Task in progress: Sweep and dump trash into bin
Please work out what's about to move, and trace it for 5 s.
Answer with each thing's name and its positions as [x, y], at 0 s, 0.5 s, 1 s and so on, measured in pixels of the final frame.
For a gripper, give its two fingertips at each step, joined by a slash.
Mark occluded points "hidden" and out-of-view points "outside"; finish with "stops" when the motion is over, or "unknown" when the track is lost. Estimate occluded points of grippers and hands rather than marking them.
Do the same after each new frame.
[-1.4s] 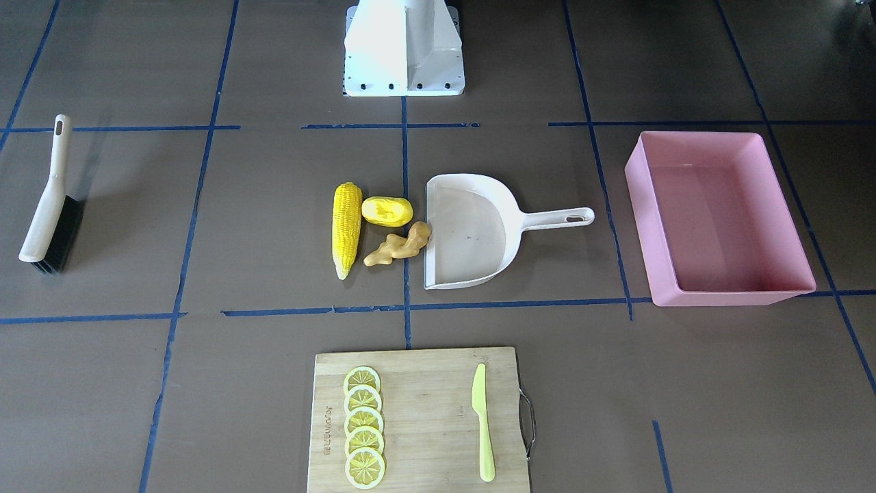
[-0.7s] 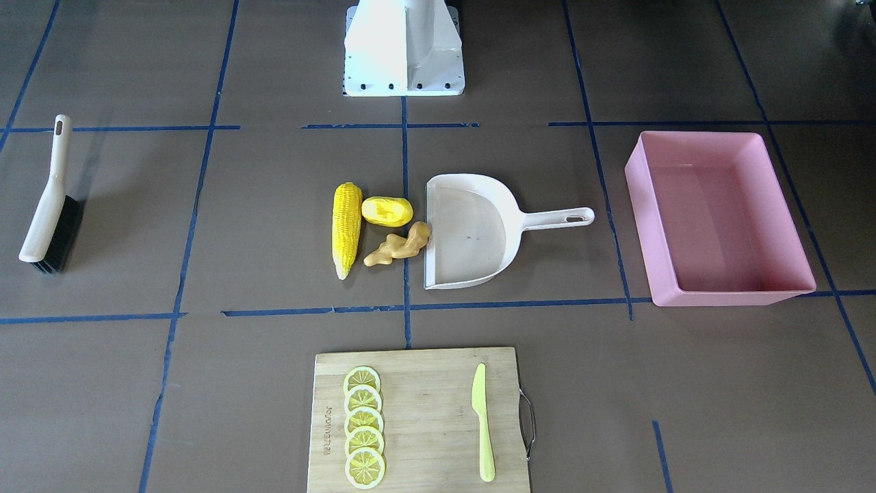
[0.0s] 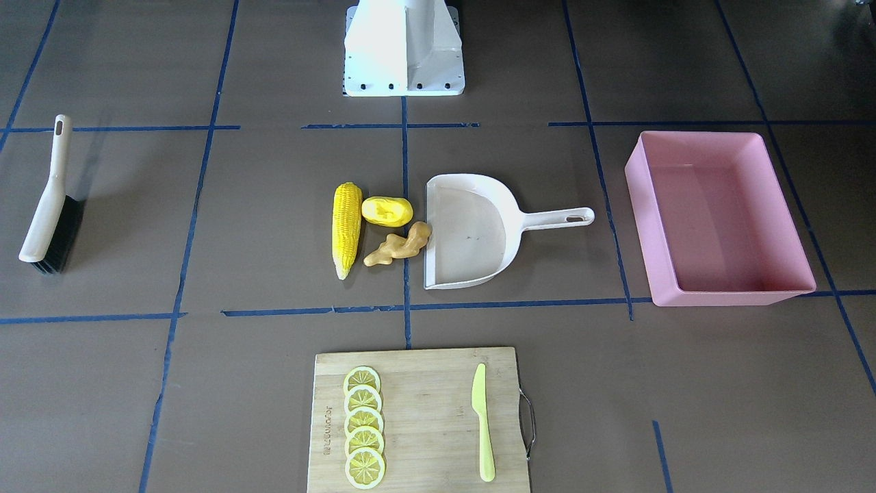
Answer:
white hand brush with black bristles: [52, 208] [52, 208] [52, 208] [52, 208] [52, 208] [52, 208] [52, 208] [52, 208] [52, 208] [53, 208] [75, 206]
robot's left gripper: outside outside outside outside/[835, 201] [771, 239]/[720, 201] [682, 236]/[640, 193] [646, 234]/[609, 188] [634, 231]/[598, 185] stops
robot's right gripper: outside outside outside outside outside outside [51, 194]/[0, 189] [73, 169]/[26, 163] [85, 165]/[39, 159] [80, 167]/[53, 163] [82, 164]/[69, 163]

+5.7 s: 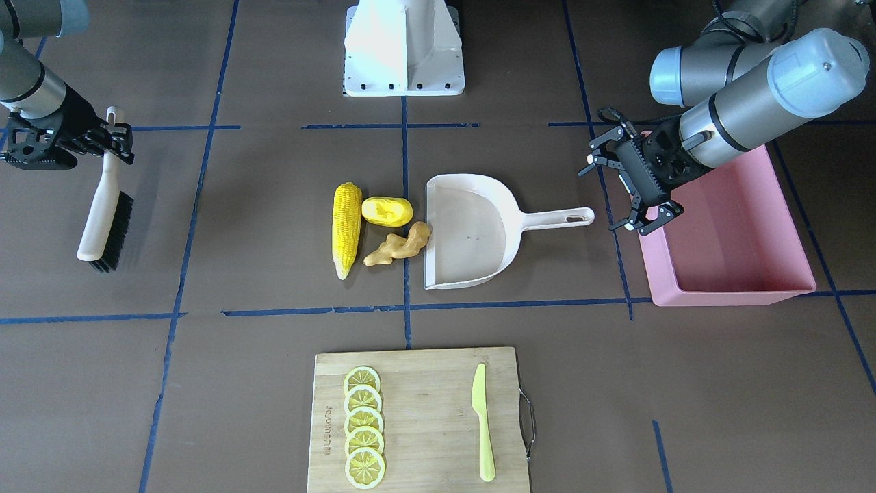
white hand brush with black bristles: [107, 204] [119, 204] [132, 203] [139, 202] [141, 201] [139, 202] [138, 203] [144, 203] [168, 199] [208, 196] [257, 195]
robot's left gripper: [611, 230]/[582, 181] [579, 235]/[561, 188] [556, 236]/[544, 191] [547, 237]/[538, 192] [551, 250]/[542, 207] [553, 251]/[544, 209] [551, 245]/[544, 216] [549, 238]/[546, 223] stops
robot's right gripper: [130, 160]/[117, 160] [159, 158]/[145, 158] [166, 155]/[152, 154] [169, 154]/[155, 154] [170, 154]/[155, 154] [167, 155]/[153, 155] [166, 155]/[152, 155] [168, 156]/[154, 155] [183, 153]/[169, 153] [236, 144]/[221, 145] [277, 140]/[263, 140]

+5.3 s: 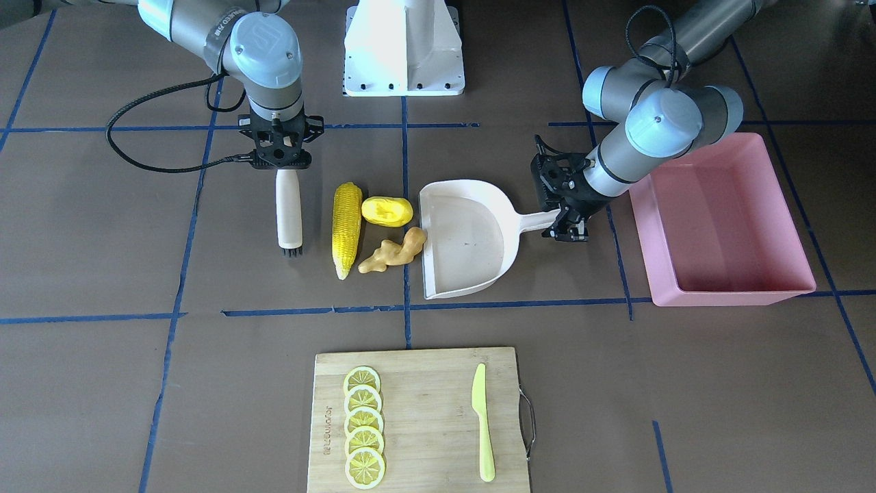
white hand brush with black bristles: [287, 194] [298, 190] [309, 189] [321, 194] [333, 199] [364, 203] [397, 206] [412, 203] [426, 200] [416, 204] [392, 214]
yellow corn cob: [346, 229] [346, 229] [348, 229] [353, 229] [359, 230] [388, 229] [420, 228] [433, 225] [446, 222] [448, 217] [444, 213]
yellow oval potato: [387, 211] [387, 211] [389, 211] [393, 210] [397, 210] [423, 208] [452, 206] [461, 208] [471, 210] [474, 208] [471, 202]
tan ginger root: [393, 252] [392, 251] [392, 251] [395, 253] [398, 254] [423, 257] [450, 260] [461, 260] [471, 260] [473, 257] [470, 251]
robot's right gripper: [294, 144]/[281, 144] [307, 138]/[294, 139] [309, 137]/[296, 137] [313, 139]/[299, 139] [339, 151]/[326, 151] [365, 155]/[352, 156] [394, 159]/[381, 160] [414, 151]/[401, 153] [425, 148]/[413, 150] [420, 161]/[407, 163] [409, 168]/[394, 170]

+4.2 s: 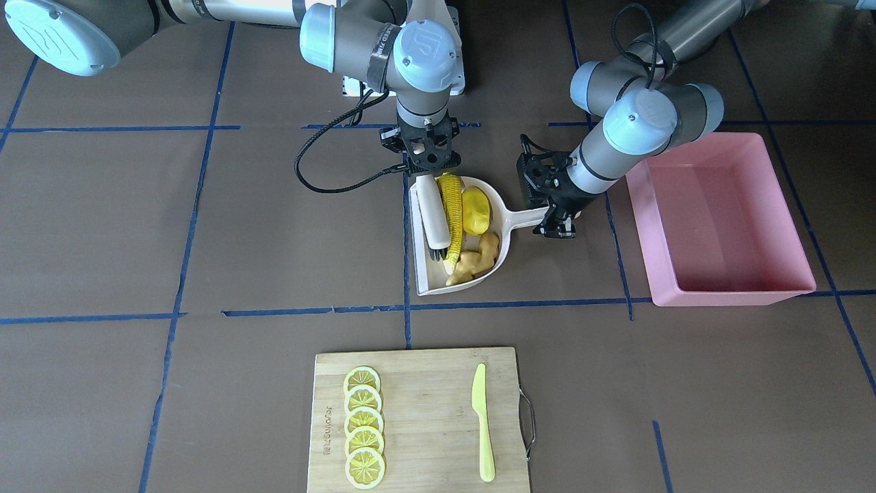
white hand brush with black bristles: [431, 199] [407, 208] [382, 217] [361, 222] [344, 222] [333, 223] [324, 224] [274, 217] [224, 209] [177, 203] [177, 203]
white dustpan: [469, 231] [467, 226] [465, 221] [462, 212] [459, 201] [453, 193] [452, 190] [507, 194] [561, 199] [616, 203] [670, 173]
yellow corn cob: [450, 220] [447, 216] [443, 211] [439, 203] [435, 192] [428, 184] [427, 181] [478, 186] [530, 190] [582, 193] [637, 168]
yellow oval potato: [475, 211] [473, 205] [471, 200] [468, 192] [464, 183] [458, 175] [459, 170] [513, 171] [567, 173] [621, 172] [669, 142]
tan ginger root: [475, 260] [472, 255] [468, 249] [464, 242] [459, 232] [453, 226] [454, 224] [515, 230] [575, 236] [635, 239] [693, 206]
robot's left gripper: [537, 235]/[534, 221] [536, 234]/[533, 219] [535, 233]/[533, 218] [526, 217]/[524, 202] [521, 210]/[520, 194] [517, 203]/[516, 188] [510, 200]/[509, 184] [534, 209]/[531, 192] [592, 208]/[588, 189] [701, 198]/[693, 178] [769, 164]/[757, 145]
robot's right gripper: [426, 151]/[414, 153] [417, 166]/[403, 168] [398, 168]/[384, 169] [366, 167]/[351, 168] [352, 168]/[337, 169] [344, 168]/[329, 169] [341, 170]/[326, 171] [304, 162]/[289, 163] [241, 148]/[225, 148] [201, 152]/[185, 153] [199, 154]/[183, 154]

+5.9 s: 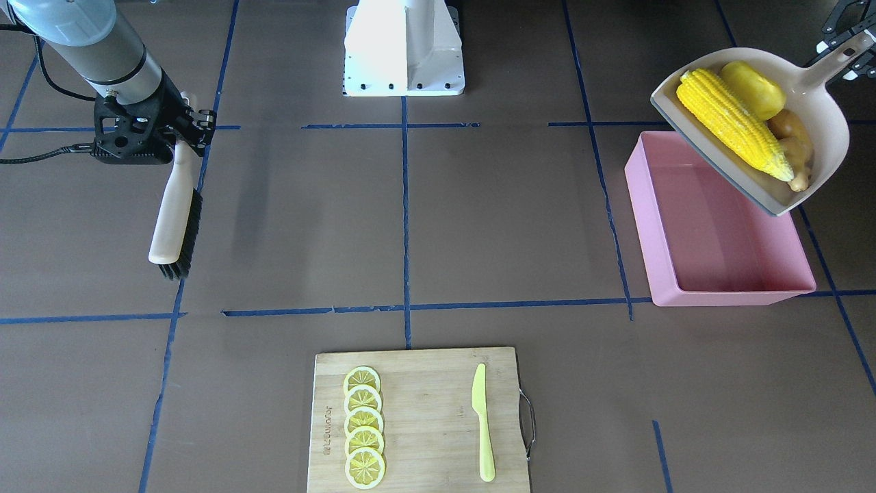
white hand brush with black bristles: [178, 203] [181, 202] [183, 201] [184, 201] [185, 201] [185, 201] [185, 201] [185, 201] [178, 201] [164, 201] [143, 201]
white dustpan: [764, 122] [799, 136] [826, 156] [842, 169] [850, 170] [859, 159] [868, 146] [873, 130] [863, 124] [835, 130] [790, 136]
yellow corn cob: [734, 123] [771, 140] [800, 161] [806, 180] [793, 194] [726, 196] [656, 194] stops
yellow oval potato: [751, 90] [787, 107] [814, 128] [823, 143] [817, 149] [761, 189] [703, 232] [709, 234] stops
tan ginger root: [794, 148] [832, 160] [858, 170] [864, 177] [857, 181] [781, 222] [701, 264] stops
robot's left gripper: [816, 93]/[801, 77] [852, 100]/[835, 87] outside/[865, 107] outside outside outside outside outside outside outside outside
robot's right gripper: [203, 152]/[187, 152] [204, 152]/[188, 152] [207, 153]/[191, 153] [208, 153]/[192, 153] [208, 152]/[193, 152] [207, 154]/[191, 154] [207, 154]/[191, 154] [208, 154]/[192, 154] [207, 154]/[191, 154] [203, 155]/[187, 155] [162, 152]/[146, 153]

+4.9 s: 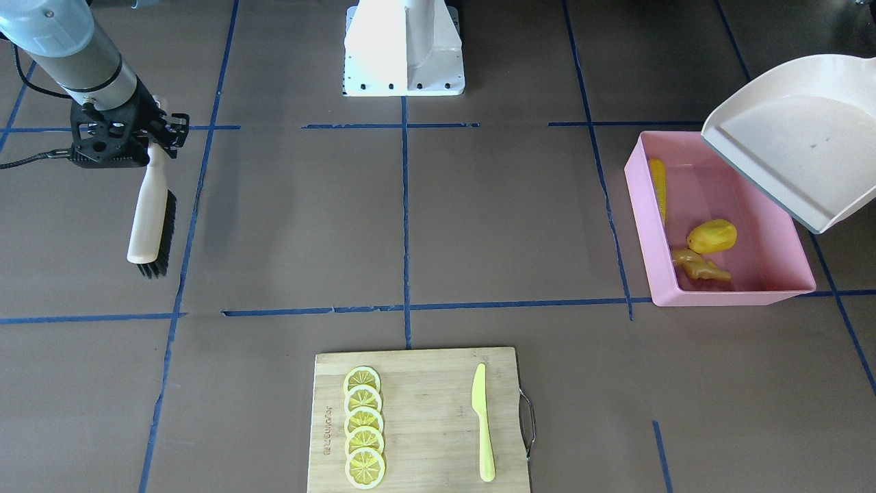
white hand brush with black bristles: [153, 201] [105, 198] [72, 197] [69, 199] [67, 202] [68, 201] stops
white dustpan: [813, 134] [705, 144] [627, 151] [612, 153] [597, 155] [577, 158] [554, 161] [519, 179] [496, 202] [481, 206] [475, 201]
robot's left gripper: outside [800, 92]/[782, 77] [708, 113]/[695, 97] [678, 113]/[666, 97] [677, 116]/[665, 100] [666, 122]/[655, 106] [638, 133]/[629, 117] [596, 168]/[591, 151] [559, 208]/[555, 191] [538, 203]/[535, 188] [542, 204]/[539, 189]
robot's right gripper: [175, 153]/[159, 154] [119, 148]/[103, 148] [99, 152]/[84, 151] [88, 156]/[74, 156] [90, 158]/[76, 157] [98, 157]/[72, 156] [99, 157]/[49, 154] [67, 164]/[16, 158] [51, 172]/outside stops

